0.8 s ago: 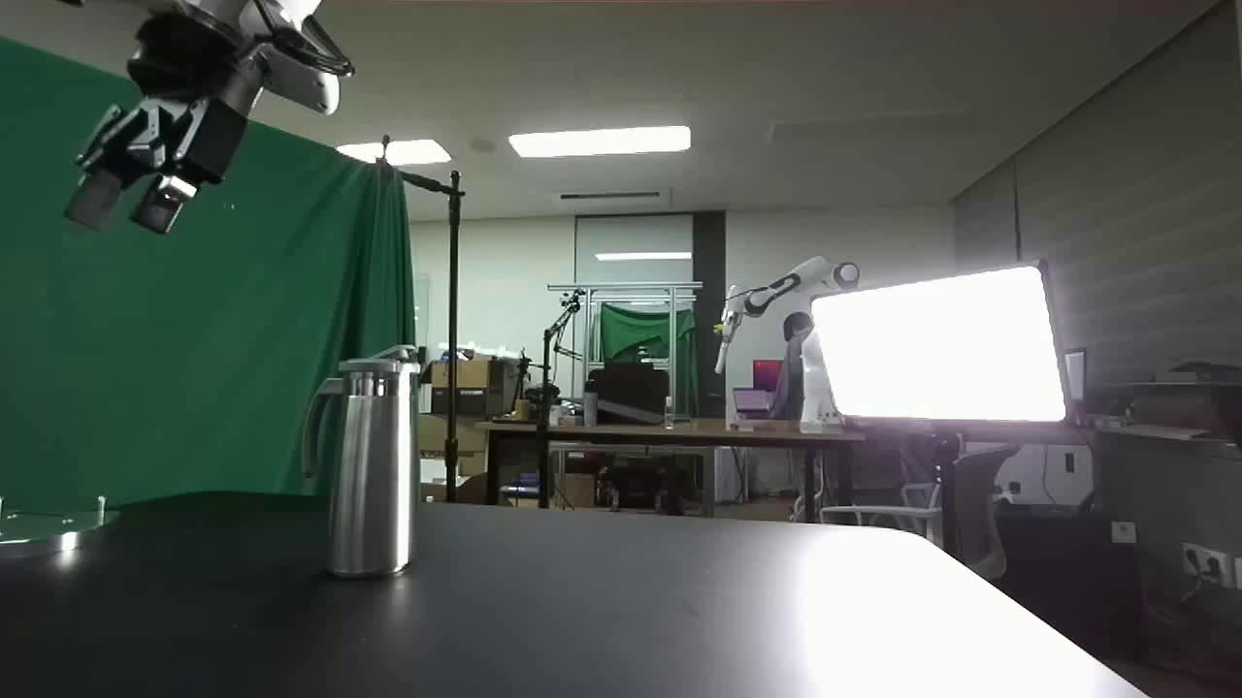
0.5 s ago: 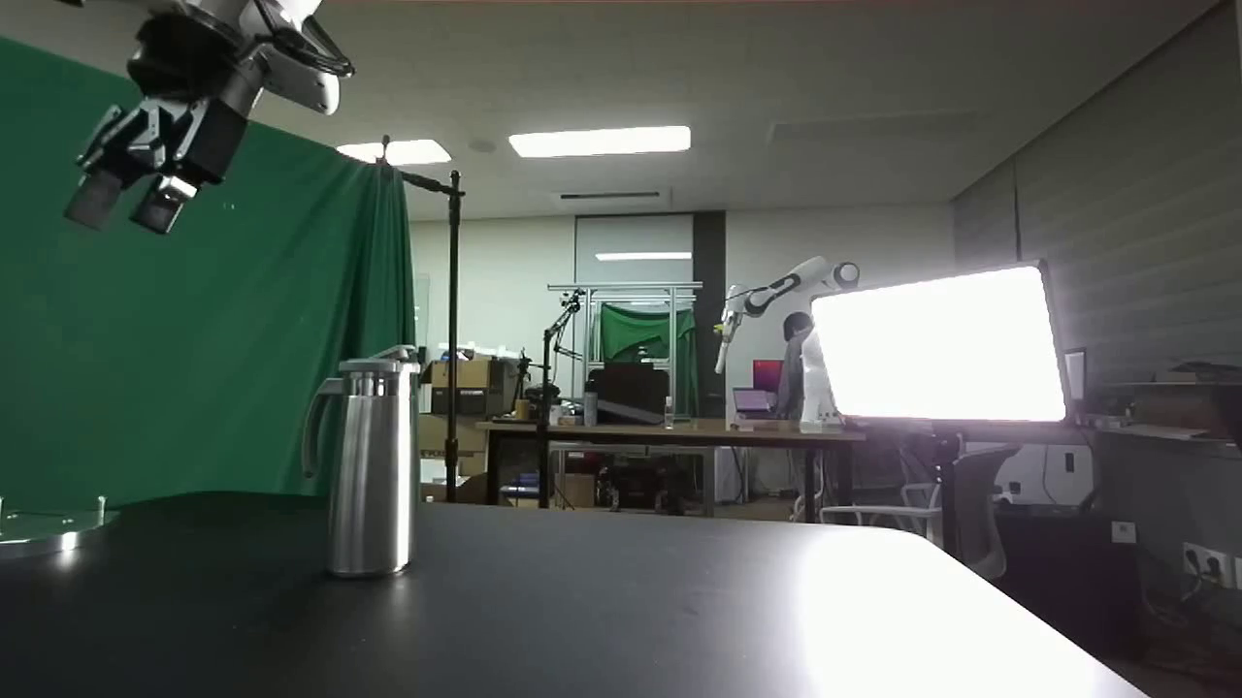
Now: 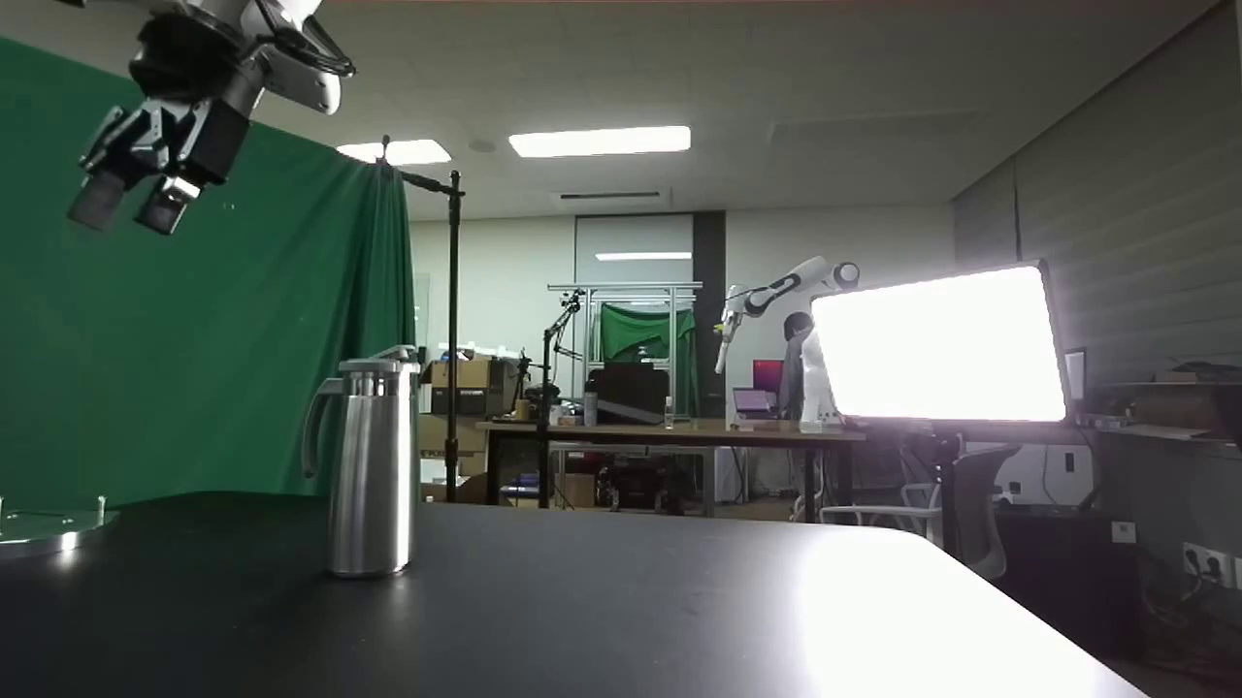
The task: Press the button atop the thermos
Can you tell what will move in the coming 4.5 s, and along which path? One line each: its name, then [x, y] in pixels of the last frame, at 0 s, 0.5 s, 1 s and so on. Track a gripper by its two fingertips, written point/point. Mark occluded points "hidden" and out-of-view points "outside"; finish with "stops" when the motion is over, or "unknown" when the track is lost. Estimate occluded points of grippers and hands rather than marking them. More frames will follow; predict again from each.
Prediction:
black robot gripper: [85, 223]/[153, 229] [249, 248]/[317, 242] [308, 268]/[356, 262] [360, 287]/[387, 283] [411, 306]/[417, 304] [407, 332]/[412, 330] [404, 350]/[410, 348] [404, 357]/[411, 355] [392, 335]/[405, 335] [370, 297]/[397, 291]

